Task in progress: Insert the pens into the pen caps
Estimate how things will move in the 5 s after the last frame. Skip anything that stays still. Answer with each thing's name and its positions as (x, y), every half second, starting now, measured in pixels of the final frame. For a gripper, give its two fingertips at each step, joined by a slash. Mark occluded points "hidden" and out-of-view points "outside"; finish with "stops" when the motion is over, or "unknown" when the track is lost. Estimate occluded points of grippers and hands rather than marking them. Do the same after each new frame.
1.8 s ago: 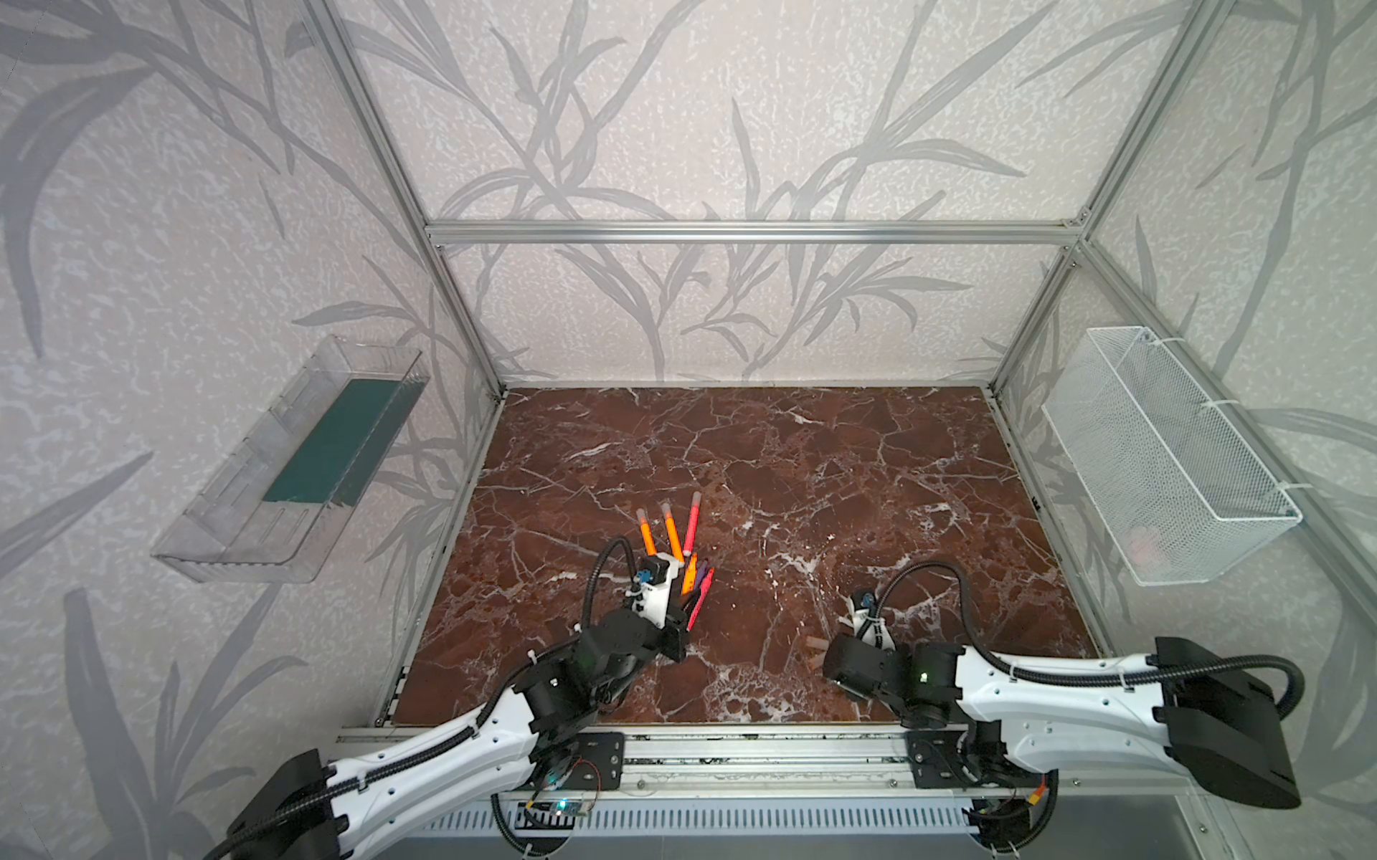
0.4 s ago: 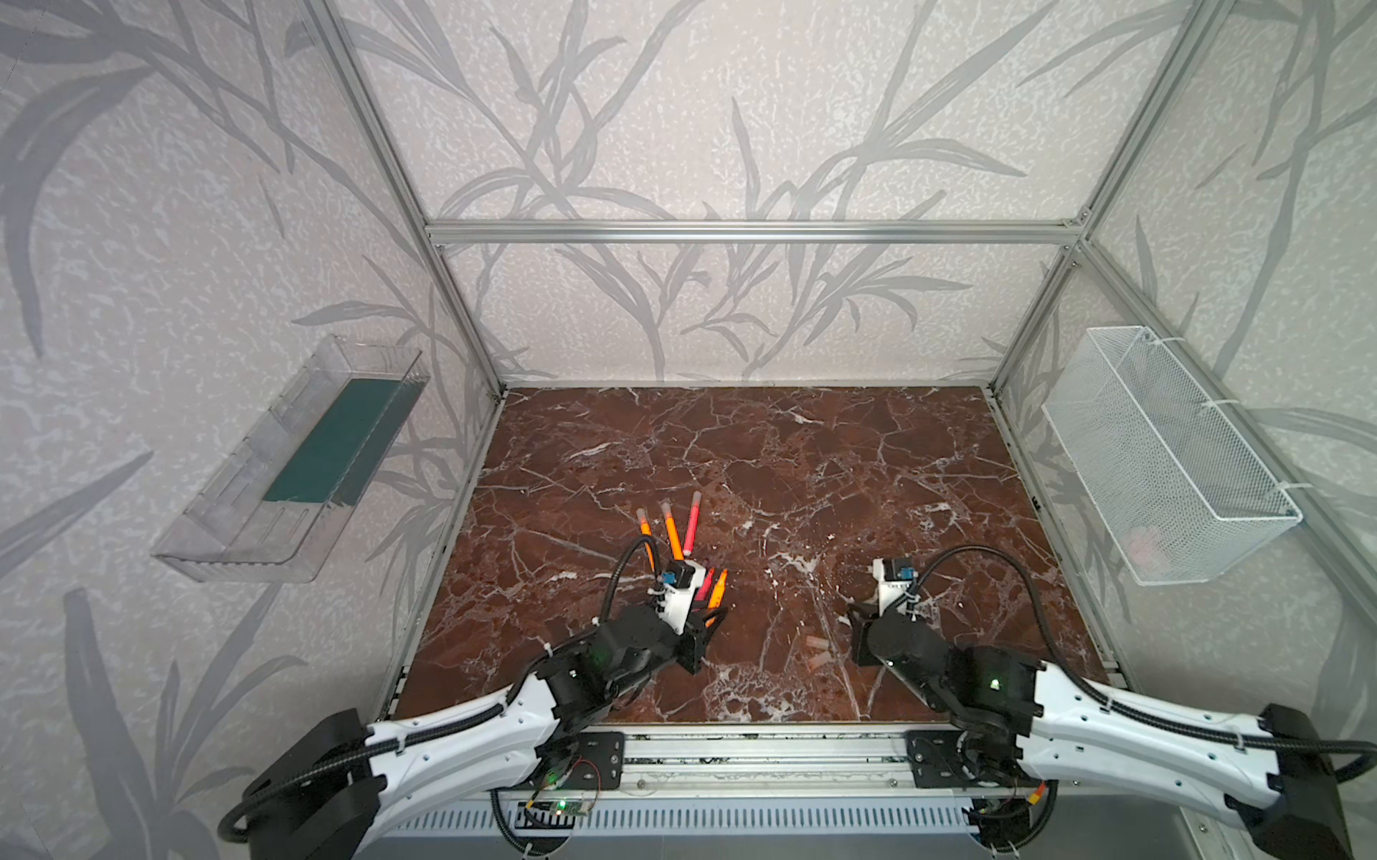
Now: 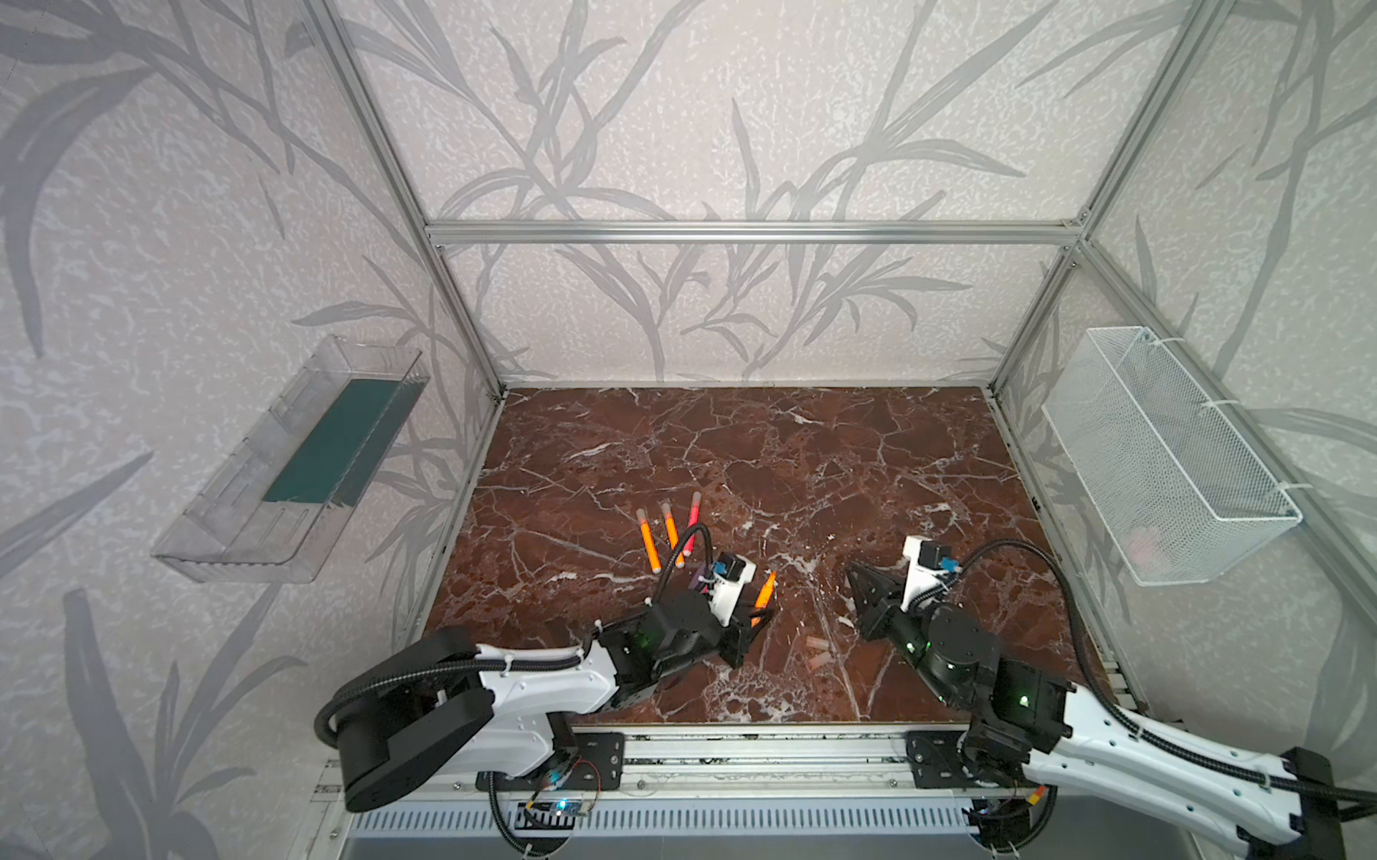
orange pen: (762, 600) (794, 611) (796, 608) (792, 605) (792, 603) (791, 602) (786, 600) (778, 594) (773, 578) (776, 593) (778, 601)
translucent orange pen cap: (848, 580) (807, 565) (818, 557) (813, 565) (807, 567) (804, 566) (799, 566) (789, 562) (784, 547) (788, 565) (793, 573)
robot's left gripper: (774, 612)/(779, 615) (805, 621)/(809, 625) (807, 621)/(811, 626) (805, 617)/(809, 622) (803, 614)/(807, 618) (802, 610)/(807, 614) (802, 608)/(806, 612) (797, 596)/(801, 599) (788, 579)/(791, 583) (792, 597)/(796, 603) (795, 606)/(799, 612)
robot's right gripper: (847, 564)/(852, 564) (802, 553)/(807, 552) (812, 542)/(816, 541) (809, 554)/(813, 554) (801, 555)/(804, 554) (801, 557)/(805, 556) (798, 559)/(801, 559) (791, 555)/(794, 554) (778, 574)/(796, 567) (785, 556)/(809, 548) (778, 555)/(792, 550)

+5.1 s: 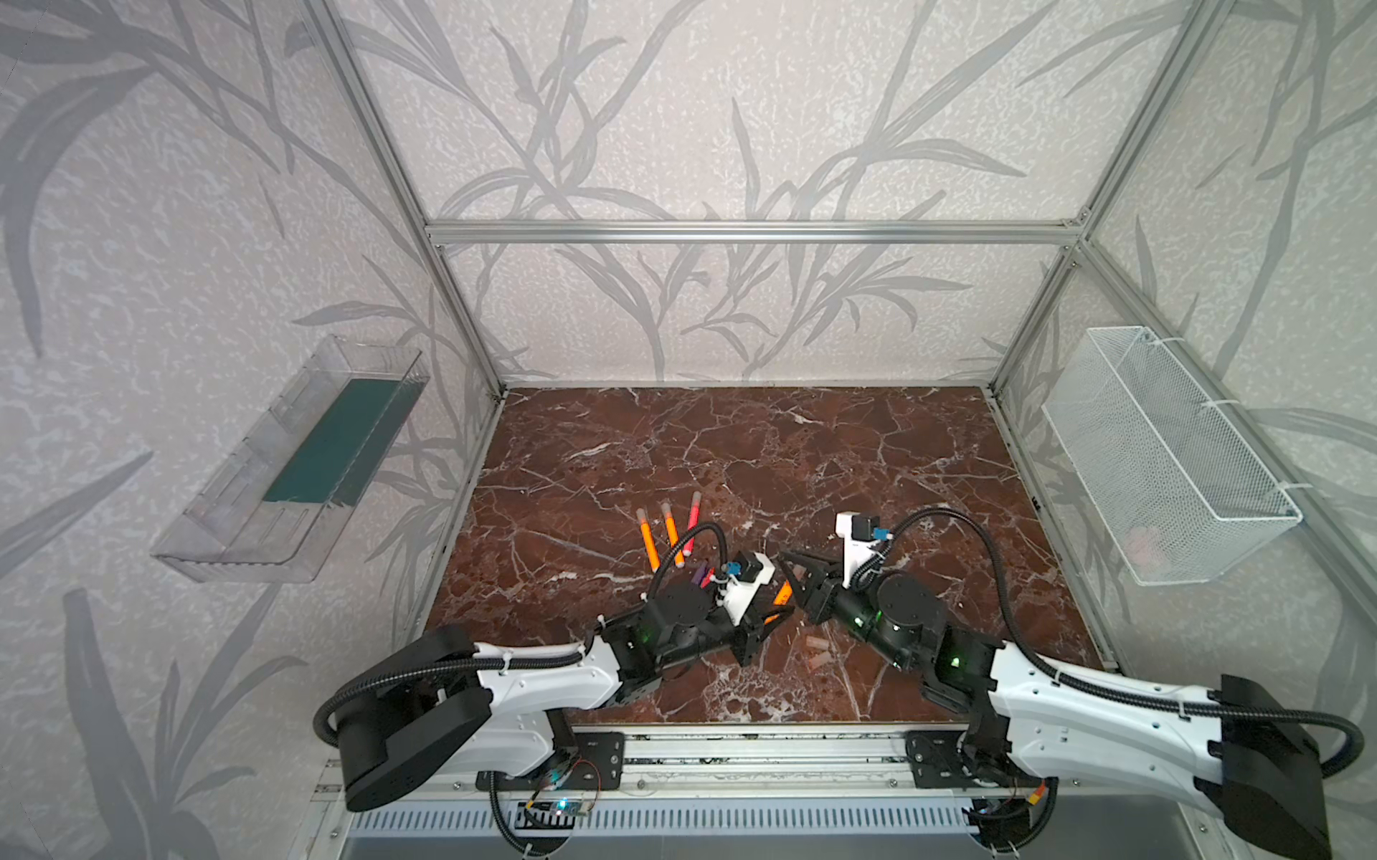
orange pen: (779, 602) (772, 598) (757, 596) (741, 594) (730, 586) (727, 569) (724, 551) (729, 545) (737, 539) stops
translucent orange pen cap: (794, 574) (790, 572) (772, 570) (755, 569) (742, 560) (736, 542) (730, 523) (735, 518) (742, 514) hidden hidden
robot's left gripper: (795, 606)/(799, 612) (786, 599)/(790, 605) (774, 589)/(778, 594) (754, 580)/(758, 585) (746, 589)/(750, 595) (751, 601)/(754, 607) (737, 548)/(741, 552) (740, 560)/(745, 562) (739, 546)/(744, 547) (748, 534)/(753, 536) (741, 530)/(760, 536)
robot's right gripper: (779, 555)/(790, 552) (775, 555)/(779, 554) (760, 547)/(764, 545) (737, 545)/(741, 544) (734, 560)/(739, 559) (734, 562)/(739, 559) (747, 578)/(767, 570) (831, 538)/(869, 538) (883, 529)/(926, 536) (895, 540)/(939, 550) (895, 539)/(939, 549)

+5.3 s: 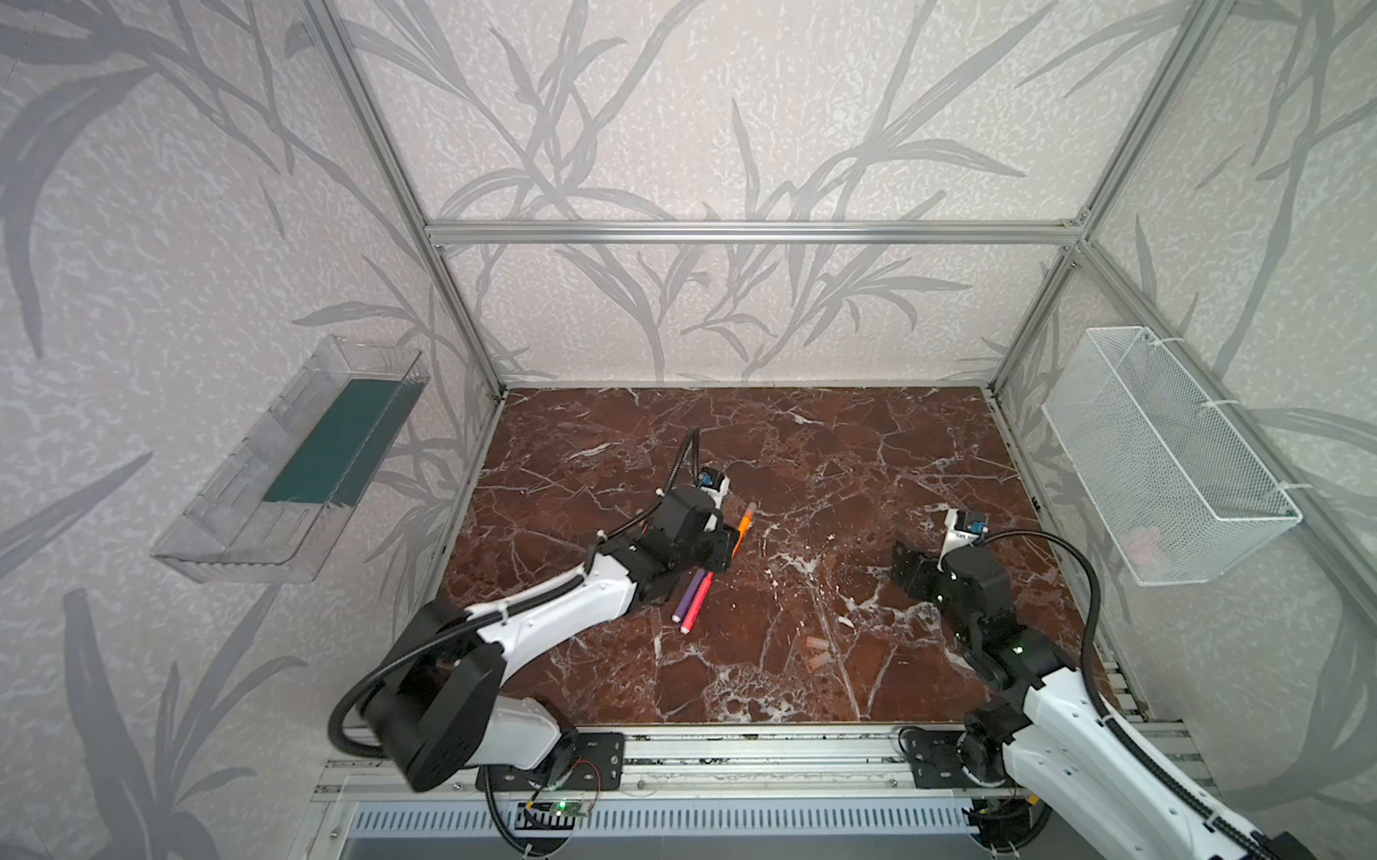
pink pen: (699, 600) (699, 600) (699, 600) (699, 600) hidden (714, 596) (715, 598) (724, 606) stops
robot's left gripper: (722, 525)/(745, 533) (690, 584)/(712, 592) (700, 600)/(720, 608) (696, 606)/(716, 614) (708, 605)/(713, 607) (716, 607)/(721, 609) (716, 605)/(721, 607) (728, 619)/(732, 622) stops
robot's right gripper: (896, 542)/(940, 552) (893, 545)/(937, 554) (892, 544)/(935, 552) (890, 544)/(933, 552) (891, 544)/(934, 552) (864, 556)/(896, 560) (775, 606)/(801, 596) (723, 609)/(746, 598) (714, 597)/(736, 590) (721, 586)/(733, 583) (721, 585)/(725, 583)

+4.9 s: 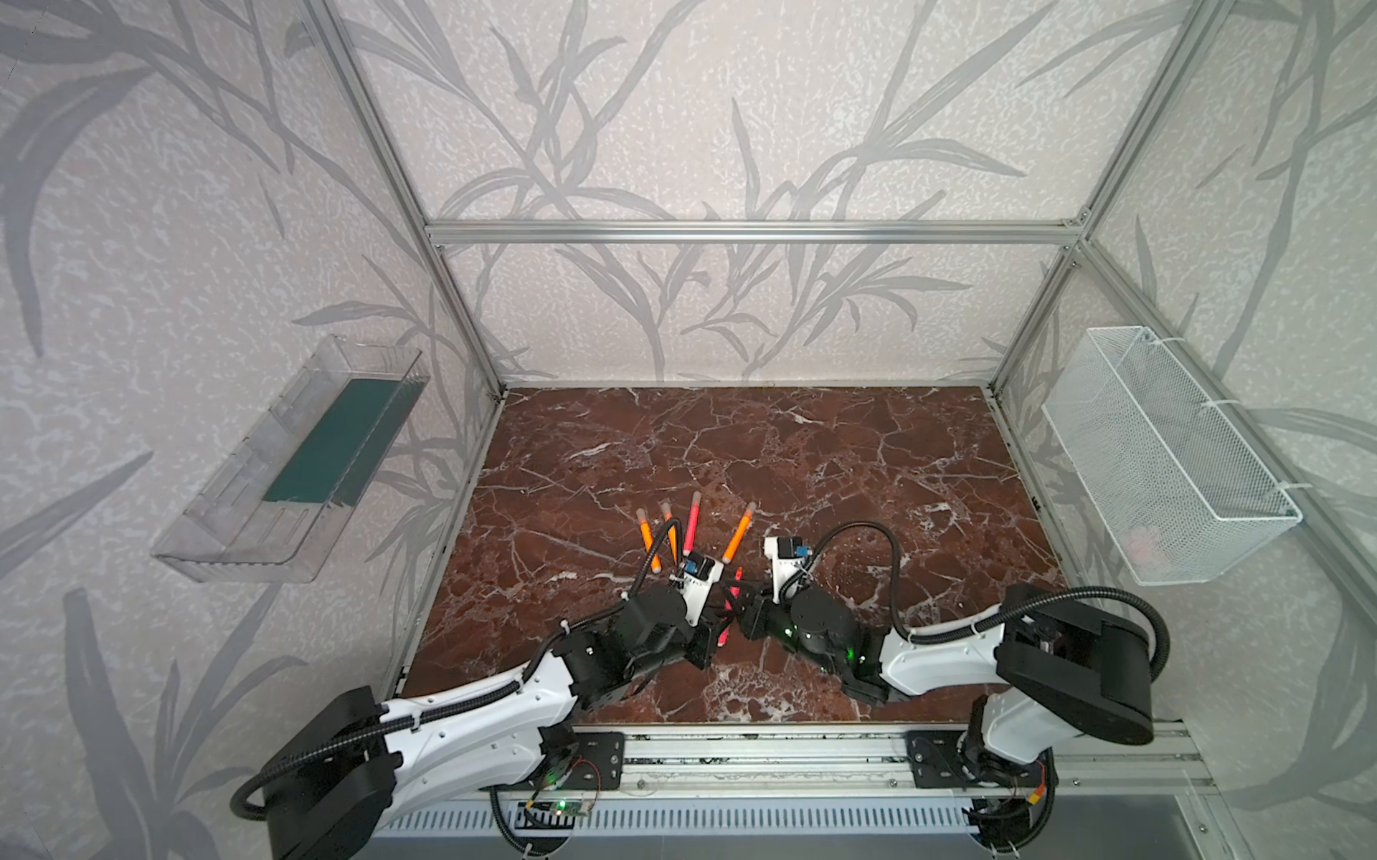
pink pen: (729, 608) (723, 604) (720, 604) (712, 599) (695, 587) stops
robot's left gripper: (736, 614)/(740, 617) (731, 614)/(742, 621) (730, 615)/(740, 622) (730, 615)/(735, 618) (710, 590)/(715, 592) stops
robot's right gripper: (722, 583)/(727, 582) (712, 589)/(716, 588) (709, 591)/(713, 591) (705, 592)/(712, 590) (753, 592)/(777, 586) (809, 628)/(838, 622) (808, 657)/(843, 645) (820, 656)/(845, 648) stops

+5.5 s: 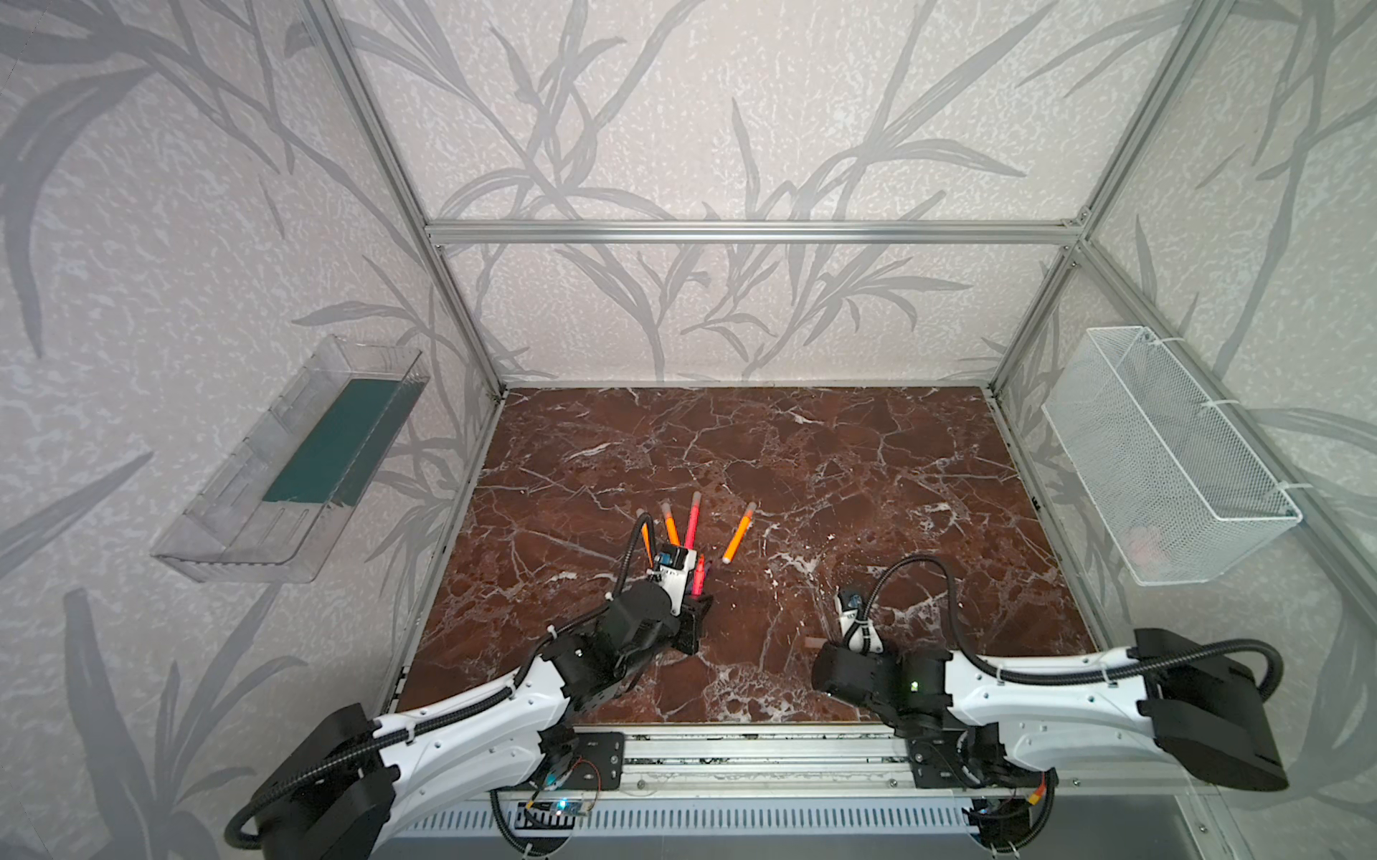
pink pen: (697, 589) (725, 602) (740, 608) (742, 608) (742, 608) (741, 606) (735, 604) (729, 606) stops
translucent pink pen cap: hidden (830, 600) (793, 584) (764, 569) (750, 560) (747, 565) (741, 570) (734, 573) (727, 575) stops
robot's left gripper: (713, 596)/(718, 599) (745, 613)/(749, 616) (760, 623)/(764, 627) (761, 622)/(765, 625) (761, 621)/(765, 625) (761, 619)/(765, 623) (753, 619)/(757, 622) stops
robot's right gripper: (839, 647)/(845, 645) (834, 595)/(839, 595) (791, 571)/(796, 570) (753, 561)/(758, 560) (748, 548)/(752, 547) (746, 549)/(751, 548) (736, 563)/(741, 562) (725, 577)/(729, 576) (732, 590)/(746, 584) (735, 567)/(757, 557) (711, 569)/(728, 562)

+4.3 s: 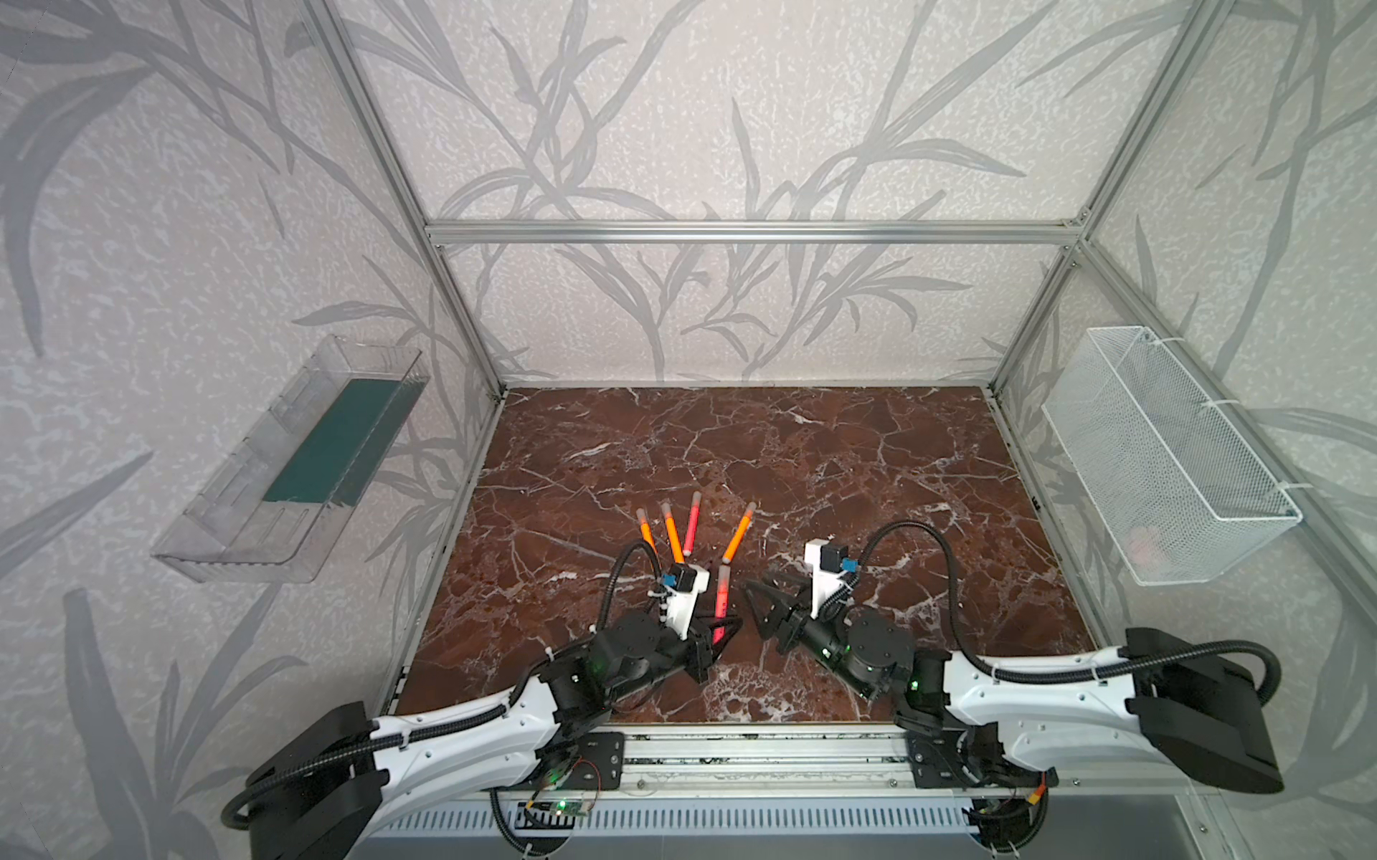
pink pen: (721, 608) (721, 611) (721, 613) (725, 611) (738, 598) (742, 598) (729, 596) (738, 598) (723, 568) hidden hidden
translucent pink pen cap: (723, 576) (723, 578) (725, 580) (729, 580) (747, 568) (753, 568) (744, 568) (753, 572) (734, 542) hidden hidden
robot's left gripper: (742, 620)/(746, 623) (744, 621)/(748, 624) (746, 621)/(750, 625) (746, 620)/(750, 624) (755, 602)/(759, 606) (760, 598)/(764, 603) (744, 591)/(748, 597) (751, 603)/(754, 608) (735, 578)/(740, 581) (769, 557)/(774, 559) (765, 553)/(771, 555)
robot's right gripper: (743, 581)/(762, 571) (716, 569)/(737, 560) (709, 568)/(725, 561) (717, 565)/(722, 563) (733, 559)/(737, 557) (741, 559)/(745, 556) (732, 560)/(738, 559) (743, 566)/(748, 565) (803, 565)/(828, 562) (874, 542)/(911, 547) (902, 540)/(943, 549)

